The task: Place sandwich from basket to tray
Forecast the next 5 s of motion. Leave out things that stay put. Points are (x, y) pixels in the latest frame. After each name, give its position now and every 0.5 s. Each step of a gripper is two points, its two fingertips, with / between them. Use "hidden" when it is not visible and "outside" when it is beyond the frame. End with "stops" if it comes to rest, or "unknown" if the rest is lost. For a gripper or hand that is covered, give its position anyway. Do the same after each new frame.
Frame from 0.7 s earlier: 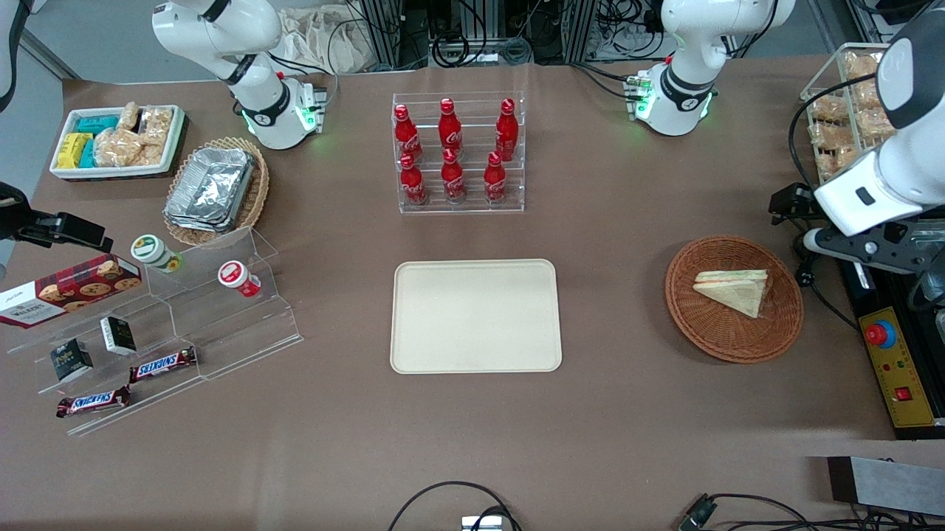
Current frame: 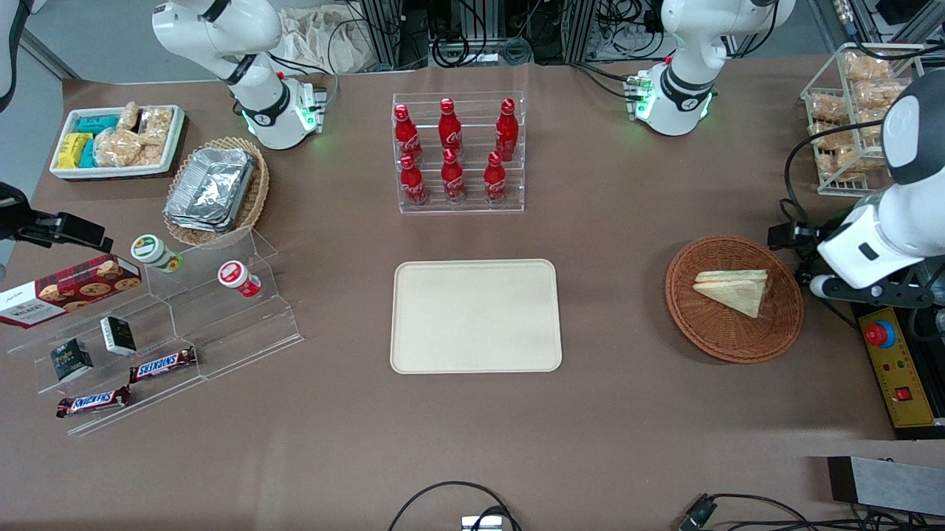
triangular wrapped sandwich: (735, 289) (735, 289) (735, 289) (735, 289) (732, 288) (726, 293) (724, 301) (703, 298) (621, 291) hidden hidden
gripper: (774, 245)/(832, 251) (754, 287)/(800, 270) (747, 292)/(777, 265) (759, 287)/(783, 257) (744, 297)/(762, 265) (731, 315)/(744, 286) (739, 315)/(746, 301) (733, 314)/(739, 307) (617, 293)/(628, 291) (537, 303)/(546, 303) (532, 314)/(550, 313)

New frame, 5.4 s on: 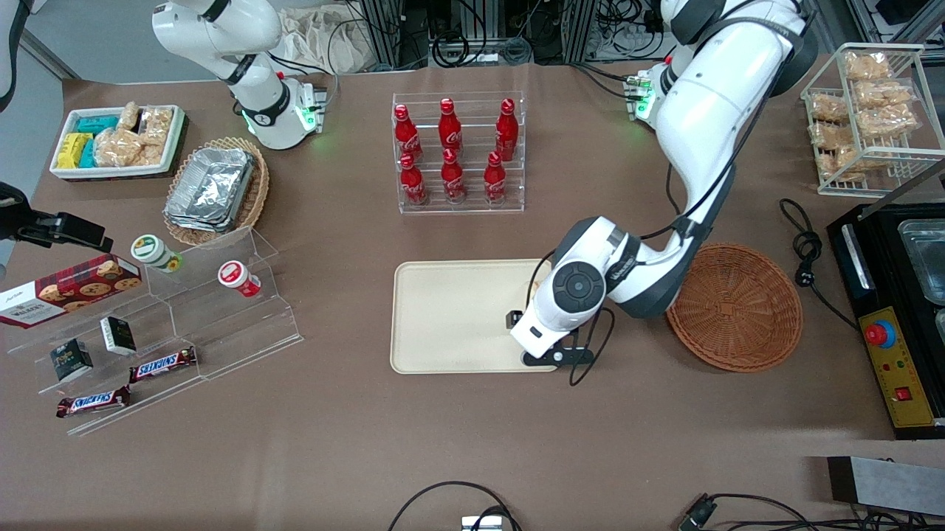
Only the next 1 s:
gripper: (521, 326)/(562, 324) (587, 314)/(636, 308) (699, 253)/(753, 255)

